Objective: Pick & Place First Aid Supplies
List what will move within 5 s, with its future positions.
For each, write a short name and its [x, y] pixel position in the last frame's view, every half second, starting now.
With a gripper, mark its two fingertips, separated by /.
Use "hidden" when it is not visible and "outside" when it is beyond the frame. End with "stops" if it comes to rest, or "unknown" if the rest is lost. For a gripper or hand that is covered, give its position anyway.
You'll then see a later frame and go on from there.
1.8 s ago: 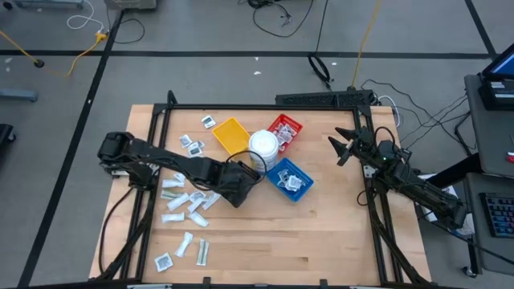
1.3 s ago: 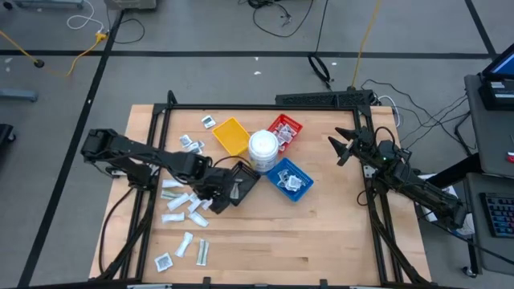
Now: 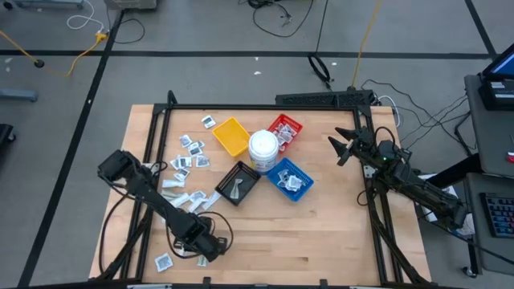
greenish gauze packet: [202, 252] [202, 252] hidden hidden hidden hidden hidden hidden [240, 188] stops
robot's left gripper: [201, 251]/[213, 252] [202, 247]/[203, 247] [192, 230]/[192, 230] [208, 203]/[208, 203] [235, 177]/[235, 177] [239, 184]/[239, 184] [236, 179]/[245, 185] [223, 191]/[233, 200] [206, 199]/[214, 207] [192, 204]/[199, 212] [192, 203]/[199, 210]

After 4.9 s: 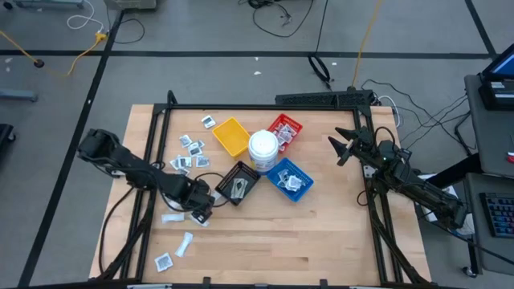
robot's left gripper: [191, 203]/[199, 211] [194, 205]/[196, 206] [193, 207]/[193, 207] [206, 197]/[206, 198] [231, 185]/[231, 185] [238, 186]/[239, 187] [232, 180]/[239, 185] [207, 192]/[216, 199] [191, 216]/[200, 220] stops

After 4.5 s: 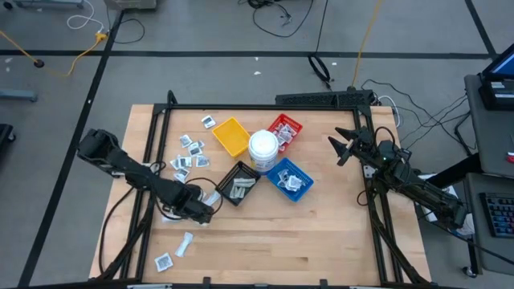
white gauze packet: [198, 218] [197, 220] [195, 221] [190, 224] [195, 210] [226, 187] [234, 189] stops
robot's left gripper: [190, 213]/[199, 216] [192, 214]/[199, 216] [193, 214]/[193, 214] [189, 218]/[189, 218] [193, 202]/[193, 202] [222, 178]/[222, 178] [229, 178]/[229, 178] [225, 175]/[232, 181] [215, 179]/[226, 186] [199, 206]/[211, 211] [180, 232]/[192, 238]

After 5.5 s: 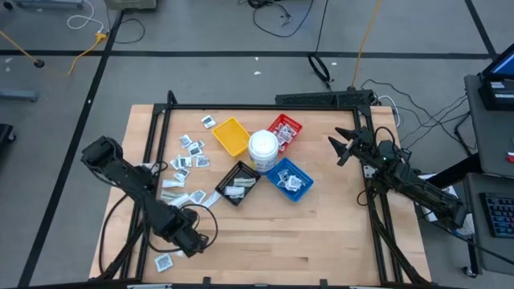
white gauze packet: [184, 244] [184, 245] [188, 242] [195, 233] [200, 209] [218, 190] [224, 187] stops
white wipes canister: [263, 151] [263, 151] [263, 151] [263, 151] [263, 151] [270, 148] [273, 146] stops
robot's left gripper: [181, 240]/[193, 245] [183, 240]/[194, 245] [188, 244]/[188, 244] [203, 230]/[203, 230] [204, 203]/[205, 204] [220, 187]/[220, 187] [226, 187]/[226, 187] [229, 183]/[235, 189] [226, 179]/[236, 188] [211, 183]/[220, 193] [183, 197]/[189, 209]

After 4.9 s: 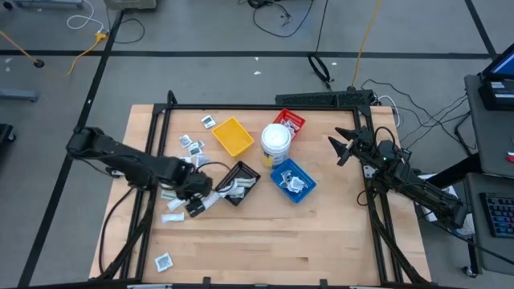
white gauze packet: [173, 218] [173, 218] [173, 218] [173, 218] hidden hidden hidden hidden hidden hidden [243, 181]
robot's left gripper: [189, 195]/[196, 207] [167, 203]/[172, 215] [169, 214]/[175, 227] [168, 215]/[172, 225] [171, 221]/[172, 221] [170, 216]/[170, 216] [188, 207]/[188, 207] [229, 181]/[229, 181] [240, 184]/[240, 184] [241, 177]/[244, 180] [242, 178]/[251, 189]

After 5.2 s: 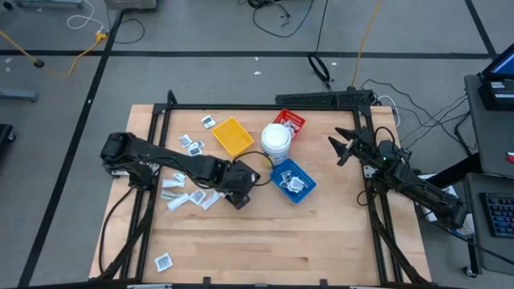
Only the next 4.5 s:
robot's left gripper: [235, 181]/[243, 192] [207, 189]/[214, 199] [205, 197]/[211, 206] [208, 201]/[213, 210] [209, 205]/[209, 206] [201, 202]/[201, 202] [204, 199]/[204, 199] [223, 187]/[223, 187] [235, 191]/[235, 191] [234, 185]/[240, 191]

